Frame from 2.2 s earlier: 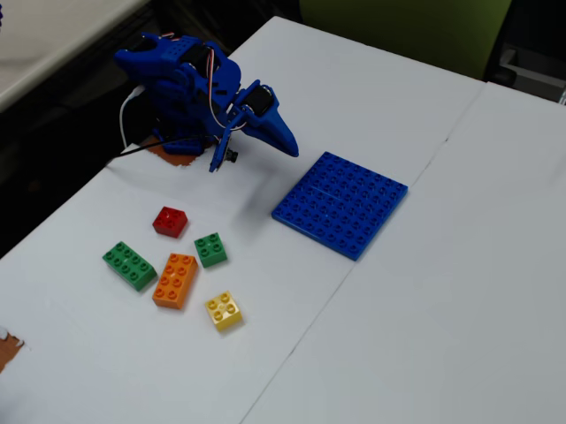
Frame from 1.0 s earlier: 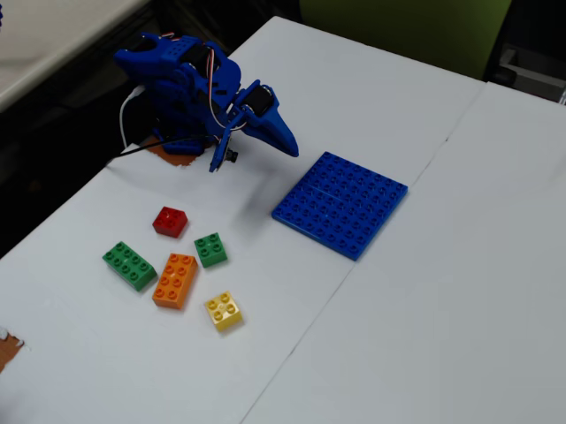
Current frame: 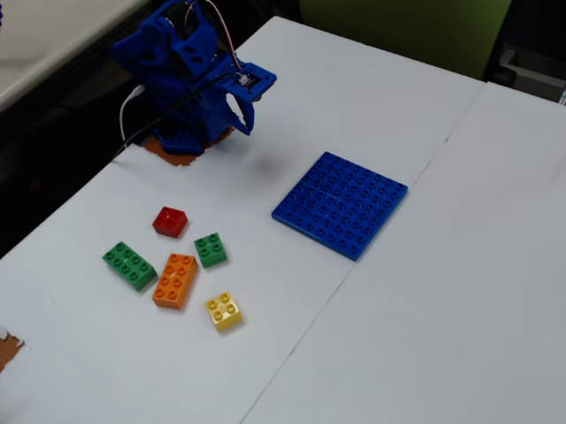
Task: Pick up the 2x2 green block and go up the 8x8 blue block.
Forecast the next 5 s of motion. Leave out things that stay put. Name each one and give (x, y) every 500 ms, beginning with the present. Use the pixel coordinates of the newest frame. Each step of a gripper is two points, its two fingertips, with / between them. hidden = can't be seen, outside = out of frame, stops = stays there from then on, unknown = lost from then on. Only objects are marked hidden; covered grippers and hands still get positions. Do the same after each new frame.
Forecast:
green 2x2 block: (210, 250) (210, 250) (210, 250) (210, 250) (210, 249) (210, 248) (209, 246) (211, 220) (214, 177) (261, 130) (284, 137)
blue robot gripper: (247, 134)/(250, 133) (223, 160)/(223, 154) (213, 203)/(207, 183) (206, 242)/(199, 210) (204, 254)/(198, 222) (209, 256)/(202, 229) (215, 257)/(206, 235) (216, 233)/(210, 211) (214, 193)/(215, 167) (257, 145)/(267, 122) (280, 152)/(292, 129)

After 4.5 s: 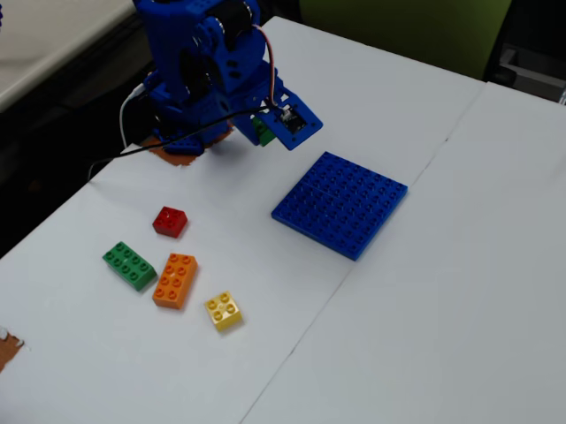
green 2x2 block: (261, 130) (284, 137) (307, 144) (327, 148) (336, 140) stops
blue robot gripper: (257, 145)/(267, 122) (280, 152)/(292, 129) (303, 159)/(316, 137) (323, 164)/(338, 141) (333, 157)/(347, 133) stops

